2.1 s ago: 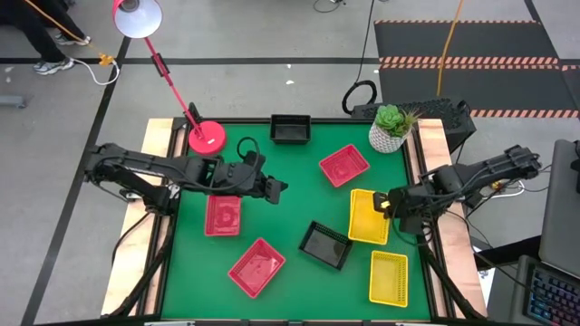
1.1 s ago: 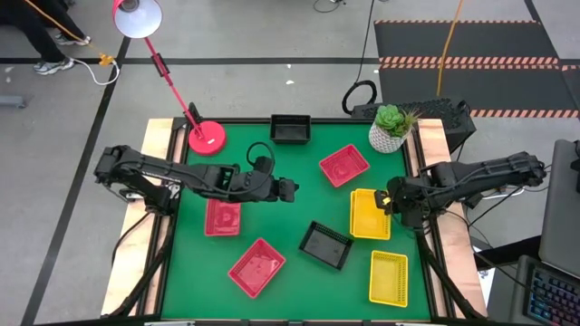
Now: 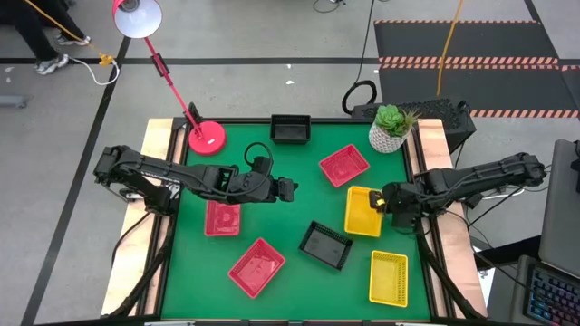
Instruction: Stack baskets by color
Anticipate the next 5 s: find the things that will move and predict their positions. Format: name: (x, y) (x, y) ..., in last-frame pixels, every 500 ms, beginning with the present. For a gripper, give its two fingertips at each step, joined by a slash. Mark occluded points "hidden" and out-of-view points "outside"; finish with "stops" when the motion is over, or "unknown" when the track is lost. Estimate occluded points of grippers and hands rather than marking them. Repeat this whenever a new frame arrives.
robot's left gripper: (293, 185)/(298, 185) (293, 185)/(298, 185) (296, 189)/(301, 189) (318, 193)/(322, 195) (331, 197)/(336, 199) (329, 195)/(334, 198) (330, 205)/(334, 209) (329, 212)/(333, 217) (314, 207)/(318, 212) (291, 197)/(295, 202) (287, 196)/(291, 201)
robot's right gripper: (376, 211)/(376, 211) (375, 213)/(372, 212) (375, 212)/(372, 209) (370, 206)/(369, 204) (363, 225)/(363, 225) (366, 227)/(366, 227) (372, 228)/(372, 228) (373, 227)/(373, 227) (358, 218)/(358, 218) (355, 175)/(355, 175) (351, 167)/(352, 166)

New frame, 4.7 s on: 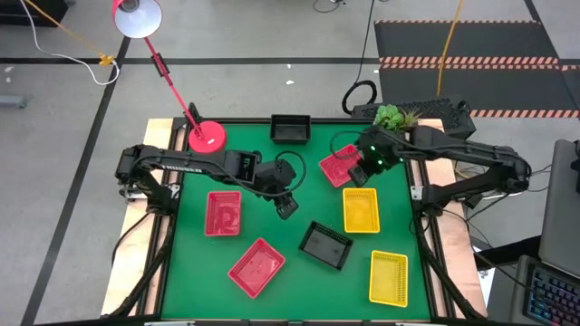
robot's left gripper: (289, 196)/(293, 201) (284, 195)/(288, 200) (283, 190)/(288, 194) (283, 187)/(288, 191) stops

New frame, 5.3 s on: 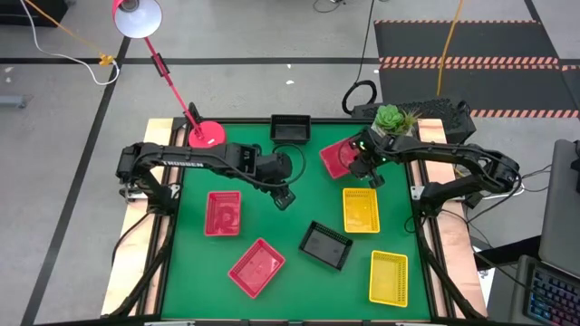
pink plastic basket: (343, 158) (334, 157) (326, 165) (320, 182) (312, 185) (313, 189) (317, 208) (302, 206) (295, 213) stops
robot's left gripper: (283, 186)/(287, 191) (275, 160)/(279, 164) (268, 149)/(272, 155) (267, 134)/(273, 154) (278, 139)/(277, 156) (282, 157)/(278, 171) (290, 166)/(284, 179) (278, 188)/(267, 200) (280, 194)/(268, 206) (275, 207)/(273, 209) (271, 208)/(271, 209)
robot's right gripper: (352, 169)/(352, 168) (347, 162)/(347, 162) (338, 169)/(338, 168) (342, 183)/(342, 182) (336, 187)/(336, 187) (336, 191)/(336, 190) (338, 208)/(338, 208) (327, 209)/(326, 209) (320, 213)/(320, 213) (318, 214)/(316, 212) (313, 204)/(308, 196)

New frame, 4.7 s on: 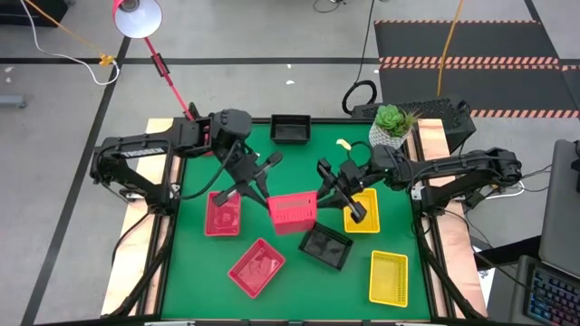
pink plastic basket: (293, 213) (291, 211) (293, 203) (275, 186) (252, 188) (233, 190) (225, 194) (221, 206) (222, 210) stops
robot's left gripper: (272, 208)/(271, 209) (271, 209)/(270, 209) (273, 202)/(273, 202) (258, 190)/(258, 190) (229, 195)/(228, 195) (216, 204)/(215, 205) (210, 208)/(210, 209) (205, 217)/(204, 217) (206, 221)/(205, 221) (207, 221)/(206, 221) (211, 218)/(203, 220)
robot's right gripper: (311, 204)/(309, 201) (312, 202)/(306, 193) (312, 194)/(307, 187) (323, 175)/(321, 170) (320, 166)/(321, 165) (321, 164)/(321, 164) (322, 171)/(322, 171) (322, 174)/(323, 174) (322, 173)/(323, 173) stops

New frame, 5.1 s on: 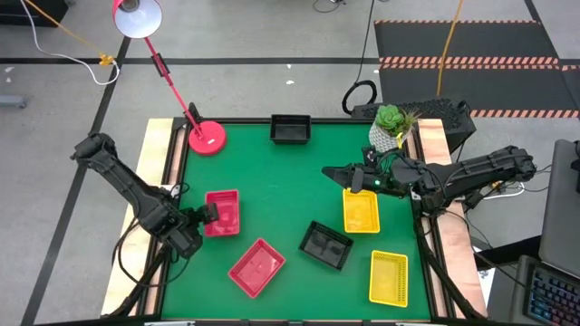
robot's left gripper: (213, 215)/(203, 219) (208, 201)/(205, 215) (190, 196)/(192, 197) (187, 199)/(187, 199) (190, 203)/(190, 203) (194, 198)/(195, 199) (200, 194)/(201, 195) (205, 193)/(206, 193) (208, 194)/(209, 194) (195, 195)/(195, 195) (201, 196)/(202, 196)
robot's right gripper: (323, 170)/(324, 169) (321, 172)/(323, 170) (317, 171)/(319, 170) (318, 180)/(321, 178) (318, 180)/(320, 178) (318, 181)/(320, 179) (319, 189)/(321, 186) stops

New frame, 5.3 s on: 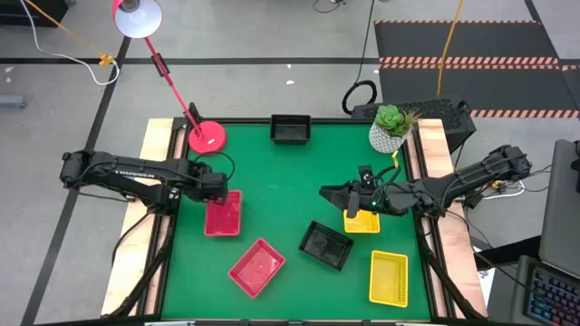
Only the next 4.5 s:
black plastic basket: (325, 244) (325, 244) (325, 244) (325, 244) (325, 244) (325, 244) (325, 244) (324, 245) (313, 239) (305, 207)
robot's left gripper: (206, 197)/(206, 197) (205, 184)/(205, 184) (208, 172)/(209, 172) (223, 172)/(224, 173) (227, 174)/(228, 175) (228, 180)/(229, 181) (228, 181)/(229, 182) (228, 180)/(229, 181) (229, 180)/(230, 181) (237, 173)/(238, 173)
robot's right gripper: (320, 189)/(322, 186) (322, 182)/(324, 178) (320, 219)/(326, 211) (315, 221)/(321, 209) (313, 226)/(319, 210) (315, 229)/(320, 214) (323, 230)/(326, 220) (323, 227)/(324, 225) (311, 224)/(311, 224) (307, 193)/(308, 193)

